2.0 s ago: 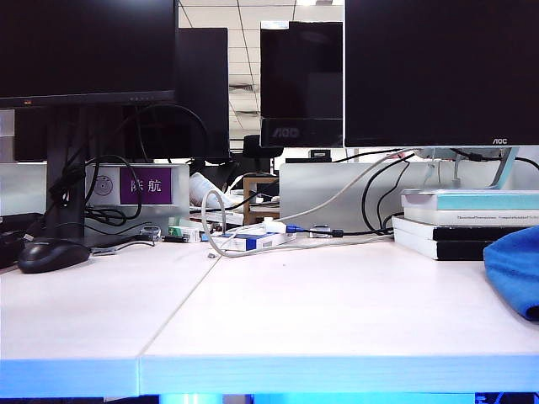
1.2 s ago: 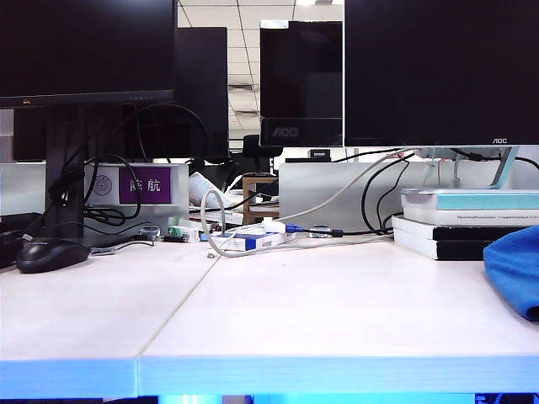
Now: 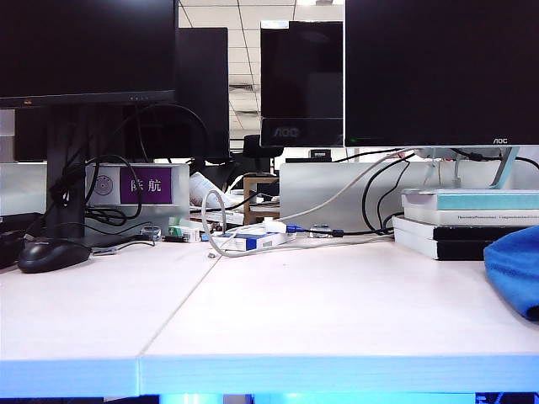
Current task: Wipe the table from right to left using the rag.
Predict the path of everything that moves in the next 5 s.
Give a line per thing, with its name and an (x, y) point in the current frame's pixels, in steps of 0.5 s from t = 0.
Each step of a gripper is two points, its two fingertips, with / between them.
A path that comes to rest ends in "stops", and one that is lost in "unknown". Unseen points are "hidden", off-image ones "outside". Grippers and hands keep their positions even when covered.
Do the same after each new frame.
blue rag: (519, 271) (519, 271) (519, 271) (519, 271) (518, 271) (518, 272) (505, 287) (476, 313) (452, 318) (427, 318) (381, 316)
robot's right gripper: outside outside outside outside outside outside outside (466, 325)/(468, 324) (437, 319)/(439, 319) (408, 317)/(411, 318) (350, 318)/(353, 318)

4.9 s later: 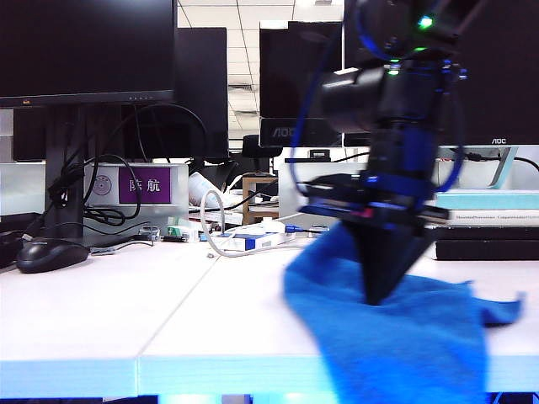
blue rag: (392, 316) (292, 315) (200, 315) (141, 317) (87, 318) (63, 320) (49, 316) (46, 302) (45, 300) stops
robot's right gripper: (365, 318)/(367, 318) (273, 316)/(276, 316) (186, 317)/(188, 316) (151, 321)/(154, 320) (67, 323)/(71, 322) (28, 322)/(31, 322) outside outside outside stops

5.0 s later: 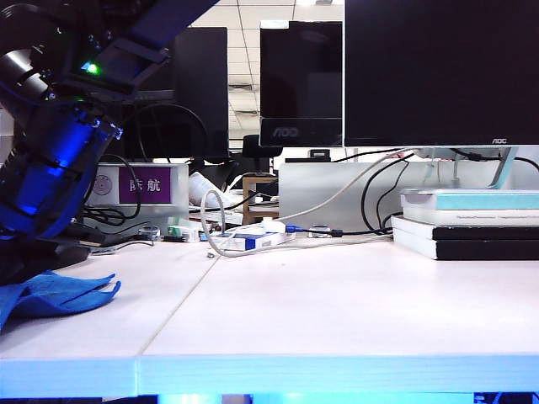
blue rag: (45, 298) (45, 298) (45, 298) (44, 296) (41, 289) (44, 295) (48, 286) stops
robot's left gripper: outside outside (34, 296)/(34, 295) (25, 343)/(25, 342) (21, 348)/(22, 347) (28, 340)/(29, 339) (95, 243)/(96, 243) (124, 169)/(125, 168) outside outside outside
robot's right gripper: outside outside outside outside outside (59, 21)/(66, 25) (76, 5)/(83, 9) outside outside outside outside

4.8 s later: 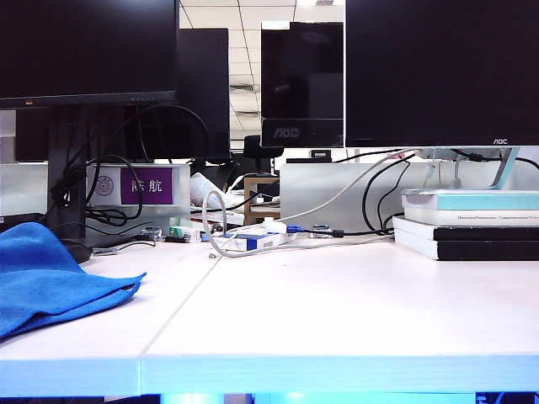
robot's left gripper: outside (39, 80)/(39, 80) (42, 238)/(43, 238) (41, 239)/(42, 239) (41, 239)/(42, 239) (41, 239)/(42, 239) (41, 239)/(42, 239) (41, 239)/(42, 239) (41, 239)/(42, 239) (14, 236)/(15, 236) outside
robot's right gripper: outside outside outside (464, 58)/(466, 59) (477, 146)/(479, 147) outside outside outside stops

